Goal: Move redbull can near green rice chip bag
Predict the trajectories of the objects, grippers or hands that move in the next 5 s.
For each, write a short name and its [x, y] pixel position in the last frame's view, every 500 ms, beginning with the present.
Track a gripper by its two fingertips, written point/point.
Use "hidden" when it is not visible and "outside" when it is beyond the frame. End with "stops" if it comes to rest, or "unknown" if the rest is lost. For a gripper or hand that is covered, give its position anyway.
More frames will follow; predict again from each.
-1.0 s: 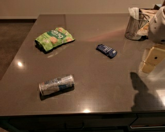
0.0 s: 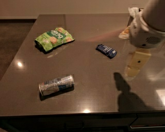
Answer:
silver and blue Red Bull can: [57, 85] [57, 85] [57, 85] [57, 85] [57, 85] [57, 85] [57, 85] [61, 78] [69, 67] [69, 55] [68, 50]
robot gripper: [128, 80]/[129, 64] [111, 84]/[110, 69] [93, 88]/[91, 73] [85, 93]/[82, 76] [78, 98]/[73, 79] [71, 99]/[67, 82] [67, 92]/[64, 81] [70, 84]/[68, 75] [77, 72]/[77, 64] [75, 61]/[76, 54] [73, 56]/[75, 50]

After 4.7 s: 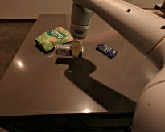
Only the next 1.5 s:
silver and blue Red Bull can: [69, 51] [68, 49] [67, 48] [67, 47]
robot gripper: [75, 57]/[76, 50] [73, 56]/[75, 50] [71, 55]/[74, 49] [69, 54]/[73, 48]

